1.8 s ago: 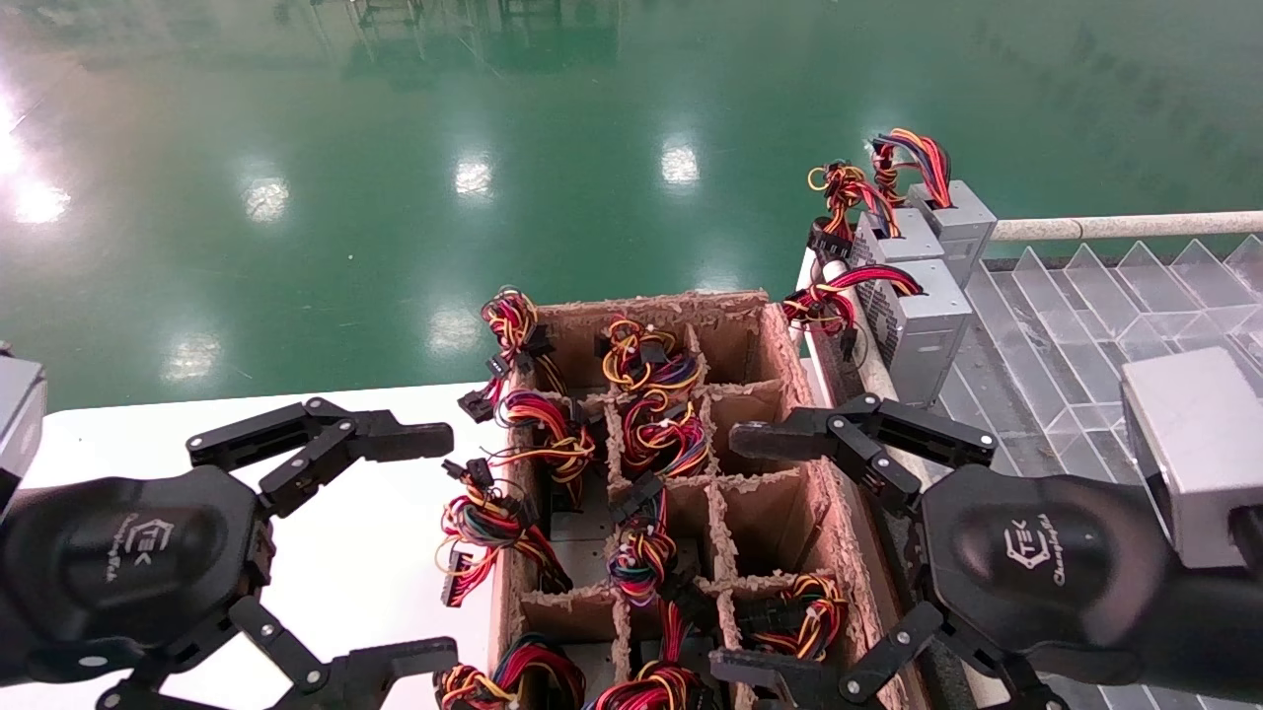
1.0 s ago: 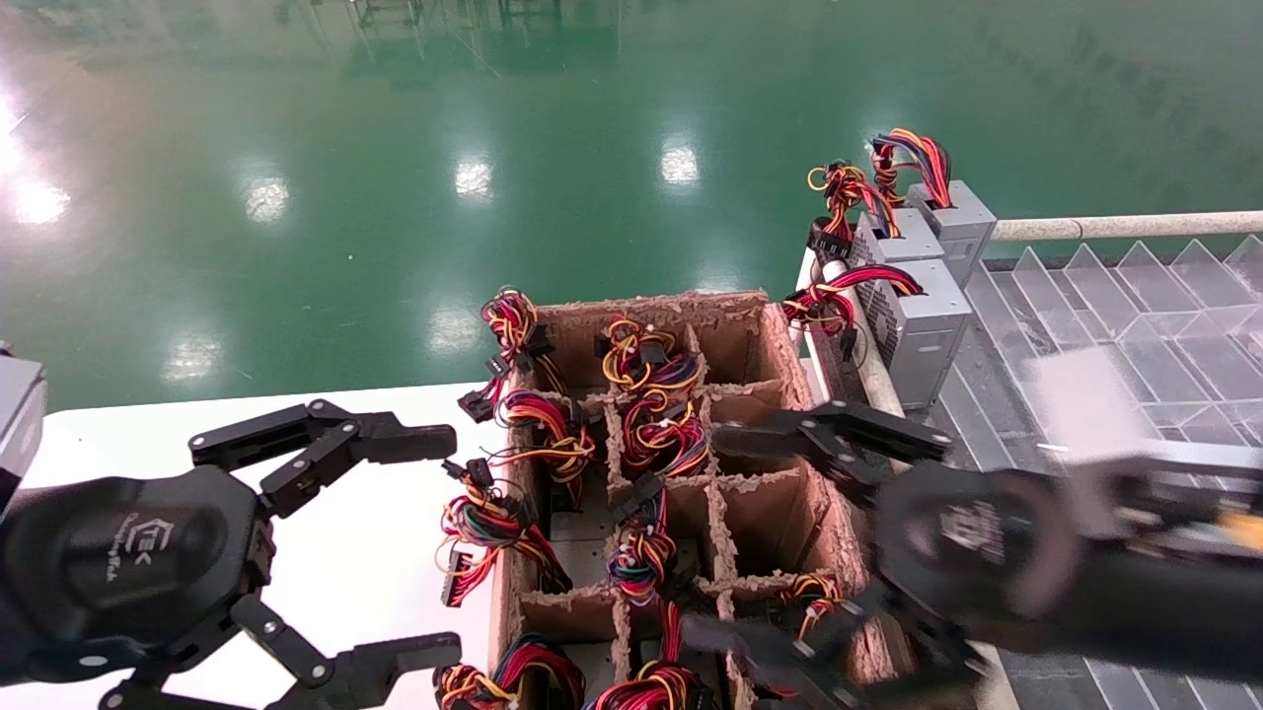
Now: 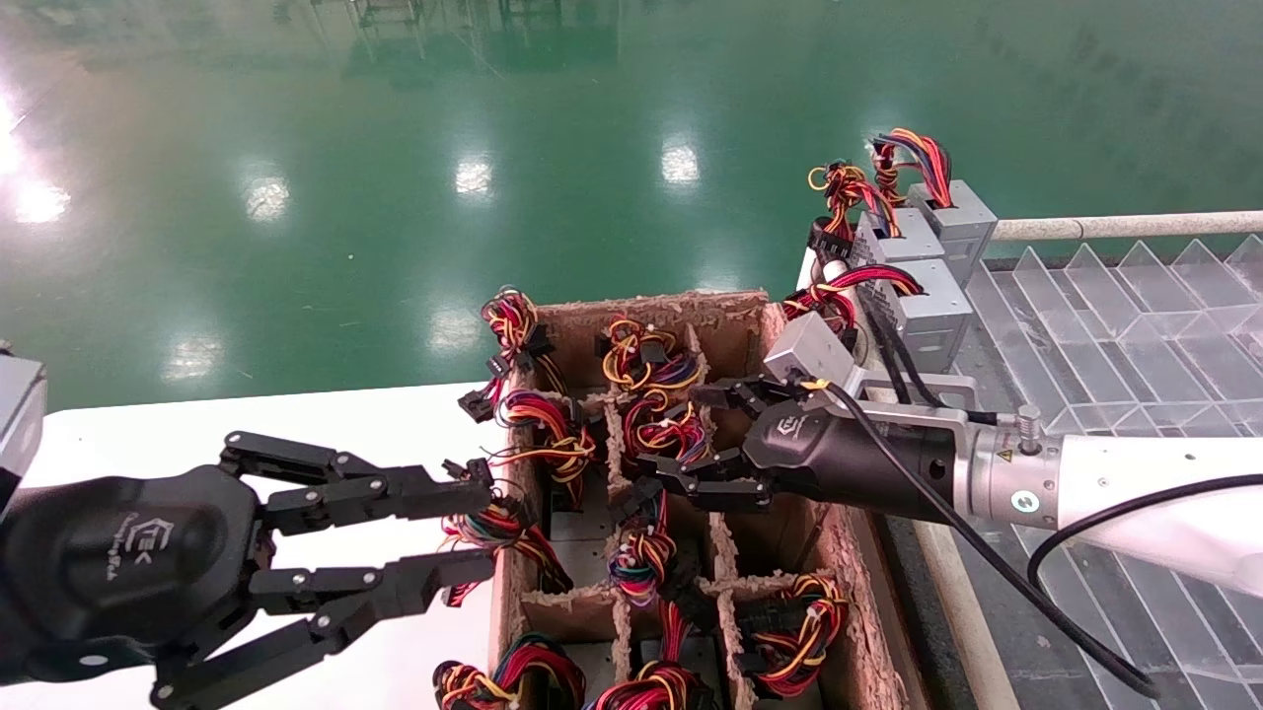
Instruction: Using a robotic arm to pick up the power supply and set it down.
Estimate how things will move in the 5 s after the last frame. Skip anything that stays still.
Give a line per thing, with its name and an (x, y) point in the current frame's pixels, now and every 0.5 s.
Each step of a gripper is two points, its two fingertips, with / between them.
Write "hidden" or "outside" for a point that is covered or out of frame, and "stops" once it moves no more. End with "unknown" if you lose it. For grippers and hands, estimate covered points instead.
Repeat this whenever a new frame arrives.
gray power supply with colored cables: (661, 446) (659, 446) (655, 439) (741, 298) (893, 140) (1055, 160) (1066, 204) (1026, 238) (991, 256) (983, 265) (981, 264)
robot's left gripper: (484, 584)/(484, 498) (490, 550)/(490, 528) stops
robot's right gripper: (647, 488)/(684, 426) (656, 491)/(680, 449) (660, 458)/(668, 441) (709, 225)/(714, 217) outside outside (1120, 80)/(1128, 73) (1072, 120)/(1079, 113) (1008, 165)/(1015, 159) (978, 191)/(985, 184) (963, 170)/(981, 153)

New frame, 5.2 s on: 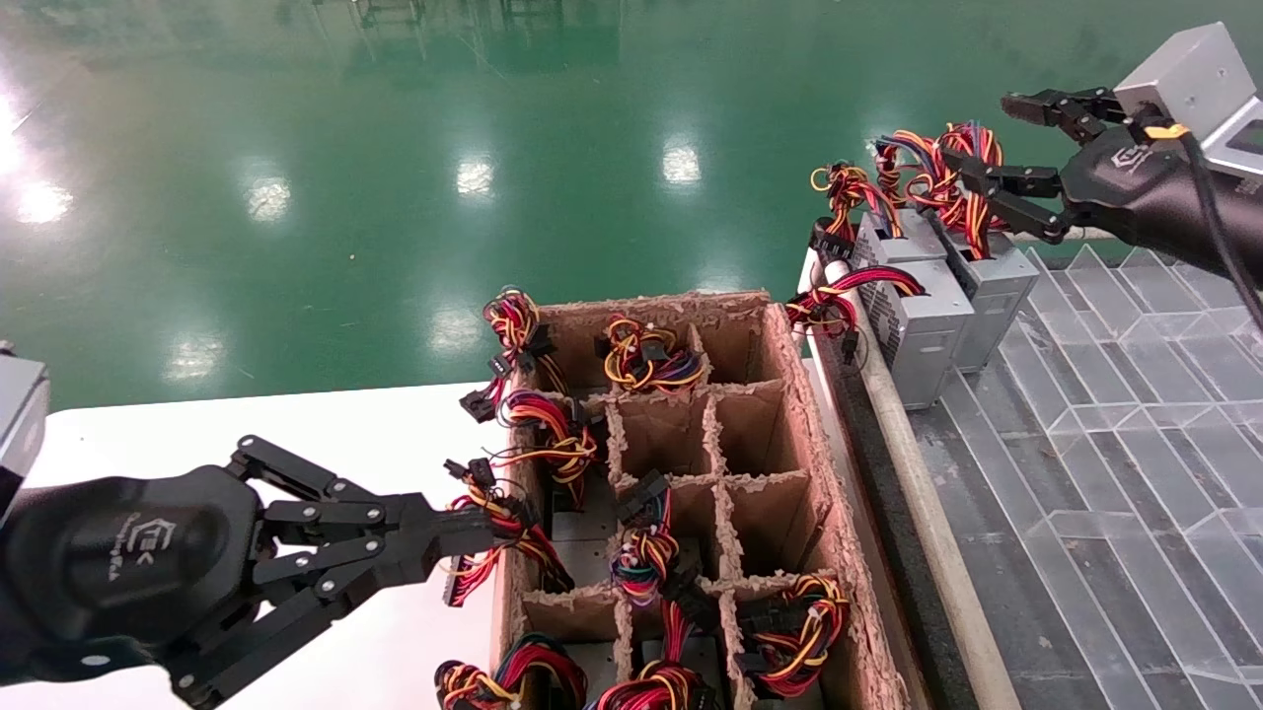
robot's left gripper: (490, 544)/(490, 534) (490, 544)/(490, 534) (490, 549)/(490, 528) (484, 583)/(484, 499) (464, 631)/(466, 465) (450, 654)/(454, 451) stops
robot's right gripper: (945, 175)/(972, 147) (865, 249)/(912, 191) (798, 346)/(844, 262) (748, 478)/(779, 362) (732, 674)/(737, 494) outside/(733, 519) (733, 697)/(735, 509) stops

